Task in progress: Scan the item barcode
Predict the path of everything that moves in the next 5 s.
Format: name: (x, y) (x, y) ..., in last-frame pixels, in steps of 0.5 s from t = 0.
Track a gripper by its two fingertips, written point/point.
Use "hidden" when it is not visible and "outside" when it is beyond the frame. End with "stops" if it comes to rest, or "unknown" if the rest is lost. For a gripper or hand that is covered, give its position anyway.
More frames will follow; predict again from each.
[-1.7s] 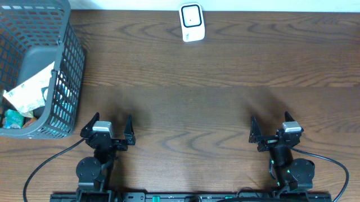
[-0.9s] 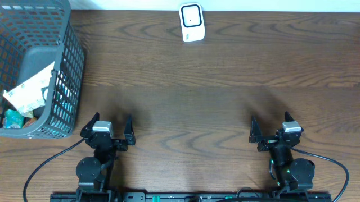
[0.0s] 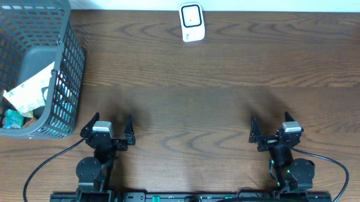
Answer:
robot's left gripper: (100, 113)/(130, 116) (96, 104)/(131, 115) (66, 87)/(110, 94) (81, 33)/(120, 41) outside/(26, 6) (5, 56)/(28, 35) (22, 76)/(28, 51) (31, 88)/(37, 64) (28, 89)/(35, 65) (37, 93)/(43, 69) (43, 86)/(43, 85)

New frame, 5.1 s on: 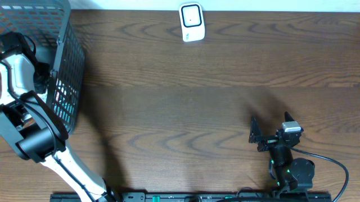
white snack bag: (36, 90) (35, 91) (35, 92) (35, 92) (36, 90) (27, 64) (67, 39) (160, 55) (228, 93) stops
robot's left gripper: (42, 85)/(42, 85) outside (20, 78)/(29, 52) (34, 90)/(49, 69) (45, 83)/(45, 83) outside (12, 8)/(13, 7) (158, 16)/(159, 16) (171, 37)/(189, 41) (46, 13)/(77, 4) (8, 69)/(20, 44)

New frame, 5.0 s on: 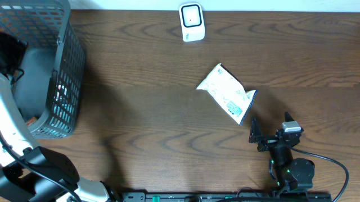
white snack bag: (228, 93) (228, 93) (228, 93) (228, 93) (224, 93) (215, 90) (211, 86) (206, 82) stops
robot's left gripper: (8, 69)/(20, 44) (61, 20)/(76, 9) (182, 68)/(196, 66) (199, 98)/(223, 91) (205, 86)/(216, 84) (192, 70)/(193, 70) (198, 62)/(199, 62) (191, 60)/(200, 62) (207, 80)/(211, 81) (209, 92)/(213, 94) (201, 87)/(212, 90)

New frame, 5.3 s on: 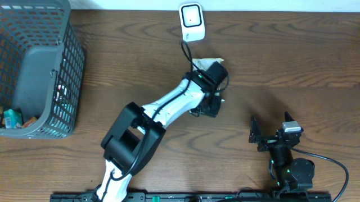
robot's left gripper: (204, 110)/(214, 113) (208, 68)/(218, 72) (207, 69)/(218, 72) (216, 74)/(225, 80) (217, 99)/(227, 105) (191, 96)/(200, 102) (199, 81)/(218, 83) (189, 87)/(208, 92) (174, 79)/(190, 84) (214, 78)/(219, 79) (218, 97)/(219, 97)

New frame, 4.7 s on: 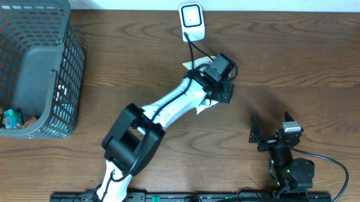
small teal packet: (60, 112) (60, 112) hidden hidden hidden hidden (59, 112) (58, 113) (57, 114) (55, 115) (52, 116)
robot's left gripper: (225, 94)/(226, 94) (217, 96)/(219, 97) (182, 41)/(204, 44) (10, 30)/(35, 13) (1, 83)/(23, 70) (25, 100)/(45, 90) (37, 110)/(56, 108) (52, 118)/(54, 118) (26, 91)/(27, 91) (29, 104)/(49, 97) (49, 116)/(64, 112)

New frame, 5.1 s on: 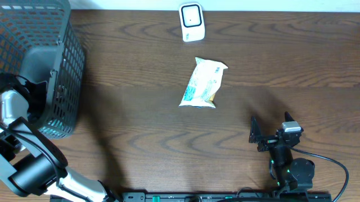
small teal packet: (52, 117) (40, 102) (13, 39) (100, 21) (169, 50) (174, 60) stops
robot's left gripper: (51, 115)/(63, 113) (40, 97)/(41, 97) outside (97, 1)/(99, 0) (168, 45)/(170, 45) (170, 54)/(184, 52) (77, 7)/(105, 1) outside/(7, 57) (29, 114)/(34, 89) (38, 125)/(41, 101) (40, 119)/(41, 111)

